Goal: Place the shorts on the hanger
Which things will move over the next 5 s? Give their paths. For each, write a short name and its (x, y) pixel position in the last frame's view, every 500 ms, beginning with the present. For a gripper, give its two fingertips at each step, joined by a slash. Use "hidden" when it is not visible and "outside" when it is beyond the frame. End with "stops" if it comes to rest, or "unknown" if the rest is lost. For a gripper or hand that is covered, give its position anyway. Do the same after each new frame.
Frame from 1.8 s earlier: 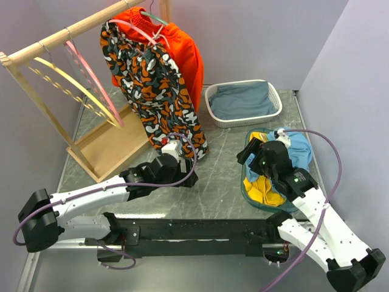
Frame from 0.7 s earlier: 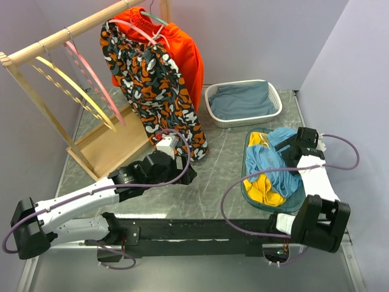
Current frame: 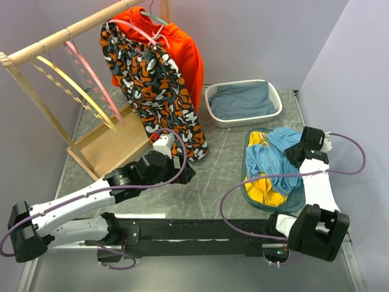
light blue shorts: (278, 160) (280, 152) (272, 142) (243, 138) (227, 145) (225, 150) (220, 147) (200, 142) (189, 152) (189, 175) (188, 180)
robot's left gripper: (175, 170)/(194, 172) (174, 169)/(193, 171) (188, 152)/(207, 155) (187, 138)/(204, 140) (180, 136)/(192, 140) (190, 139)/(205, 147) (198, 135)/(198, 135) (172, 108)/(172, 108) (183, 122)/(183, 122) (177, 152)/(177, 152) (173, 161)/(188, 163)
robot's right gripper: (288, 156)/(288, 156) (286, 125)/(286, 125) (268, 102)/(268, 102) (228, 100)/(228, 100) (217, 110)/(217, 110) (209, 116)/(209, 116) (219, 120)/(219, 120) (217, 95)/(217, 95) (220, 121)/(220, 121) (221, 160)/(231, 162) (219, 159)/(231, 162)

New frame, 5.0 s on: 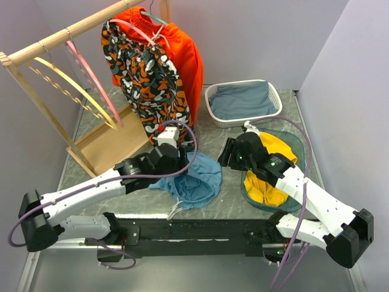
pink hanger: (93, 80) (93, 80) (93, 80) (93, 80) (93, 80) (96, 79) (100, 77) (105, 78) (112, 86) (111, 95) (115, 101)
robot's left gripper: (173, 161)/(188, 163) (173, 131)/(190, 134) (117, 91)/(137, 84) (94, 82)/(115, 72) (79, 80)/(100, 69) (86, 76)/(103, 68) (101, 70)/(103, 69) (102, 66)/(105, 65) (112, 77)/(115, 76) (111, 94)/(113, 93) (111, 102)/(114, 102)
robot's right gripper: (219, 159)/(231, 162) (217, 159)/(229, 161) (215, 160)/(227, 163) (216, 161)/(228, 164) (217, 163)/(229, 165) (217, 164)/(229, 166) (217, 164)/(230, 166) (216, 165)/(229, 167) (216, 165)/(228, 167) (215, 167)/(227, 169) (213, 168)/(226, 170)

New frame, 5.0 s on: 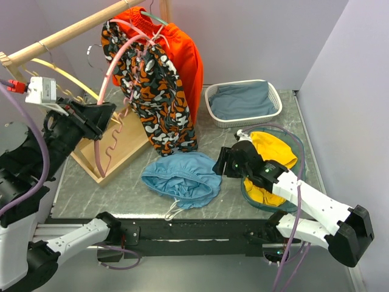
light blue shorts: (184, 179) (184, 179) (184, 179) (188, 175) (194, 172) stops
pink hanger: (115, 101) (155, 139) (160, 168) (157, 183) (160, 187) (172, 176) (184, 184) (187, 182) (190, 182) (194, 187) (197, 190)
robot's left gripper: (112, 103)/(115, 103) (154, 141)/(156, 143) (155, 170)/(156, 172) (152, 186)/(153, 187) (156, 188)/(158, 189) (171, 177)/(173, 178) (188, 185)/(190, 187) (191, 183)/(193, 185) (194, 185)/(195, 187) (198, 185)/(200, 187) (185, 176)/(195, 180)
robot's right gripper: (213, 168)/(226, 170) (210, 180)/(222, 181) (207, 188)/(214, 188) (221, 173)/(221, 173) (226, 153)/(226, 153) (220, 154)/(220, 154) (215, 156)/(215, 156) (219, 145)/(233, 151) (218, 149)/(229, 159) (220, 157)/(220, 157) (219, 158)/(221, 160)

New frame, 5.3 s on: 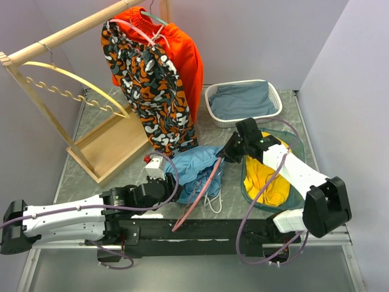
light blue shorts: (195, 172) (195, 169) (197, 166) (202, 163) (205, 164) (207, 167) (210, 169) (210, 170) (214, 170) (216, 169) (218, 169)
pink hanger: (197, 191) (197, 188) (199, 182) (204, 169) (208, 169) (213, 169) (216, 170) (215, 172) (220, 169) (222, 165) (224, 162)
robot's left gripper: (173, 186)/(182, 187) (163, 194)/(176, 194) (172, 191)/(172, 191) (175, 191)/(175, 191) (176, 198)/(176, 198) (176, 198)/(176, 198) (180, 200)/(180, 200) (182, 204)/(182, 204) (189, 206)/(189, 206) (189, 202)/(190, 202) (198, 188)/(210, 191)
robot's right gripper: (217, 156)/(220, 158) (218, 151)/(220, 153) (219, 149)/(221, 151) (233, 132)/(234, 135) (242, 136)/(244, 139) (248, 136)/(249, 139) (252, 134)/(253, 138) (249, 132)/(251, 135) (254, 126)/(256, 129) (255, 124)/(257, 127) (253, 122)/(255, 125)

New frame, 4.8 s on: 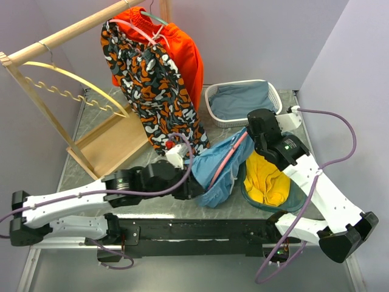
light blue shorts: (218, 168) (219, 170) (217, 169) (217, 169) (217, 170) (212, 178) (196, 167) (149, 153) (130, 150) (141, 145) (155, 137)
pink hanger: (225, 163) (224, 161) (220, 161) (219, 162) (217, 165) (213, 166) (182, 158) (121, 137) (116, 131) (129, 105) (144, 93)
robot's left gripper: (201, 191)/(205, 191) (188, 177)/(199, 182) (190, 191)/(199, 199) (200, 190)/(210, 198) (212, 192)/(212, 193) (208, 197)/(209, 198) (178, 196)/(178, 196) (106, 184)/(106, 185) (118, 173)/(118, 173) (151, 138)/(152, 138) (175, 121)/(176, 120)
robot's right gripper: (253, 121)/(255, 124) (247, 123)/(249, 126) (238, 122)/(241, 125) (232, 124)/(235, 127) (225, 129)/(227, 131) (217, 126)/(229, 135) (224, 106)/(241, 111) (196, 110)/(214, 112) (181, 124)/(199, 124) (180, 126)/(198, 127) (182, 133)/(199, 135)

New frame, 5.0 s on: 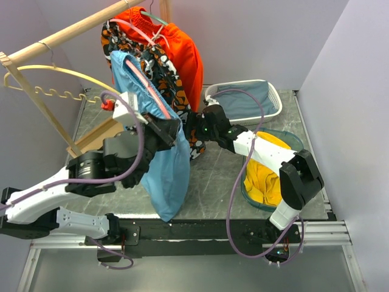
light blue shorts: (156, 136) (151, 120) (146, 104) (143, 105) (143, 105) (138, 102) (134, 100) (130, 99) (135, 102) (131, 100) (129, 98)
pink hanger: (145, 92) (134, 73) (123, 54) (118, 53) (117, 53) (114, 51) (112, 46) (106, 46) (108, 52) stops
robot's left gripper: (176, 119)/(177, 118) (174, 95)/(175, 94) (159, 67)/(160, 66) (148, 61)/(149, 60) (147, 59)/(148, 58) (145, 58)/(146, 57) (145, 54)/(145, 53) (137, 51)/(138, 50) (133, 69)/(144, 54) (143, 90)/(162, 79) (181, 136)/(203, 136)
robot's right gripper: (182, 133)/(199, 135) (186, 137)/(203, 139) (190, 139)/(207, 140) (191, 139)/(208, 139) (192, 142)/(209, 143) (190, 144)/(208, 145) (189, 146)/(208, 146) (190, 145)/(208, 145) (192, 146)/(210, 146) (200, 140)/(218, 141) (217, 138)/(234, 141)

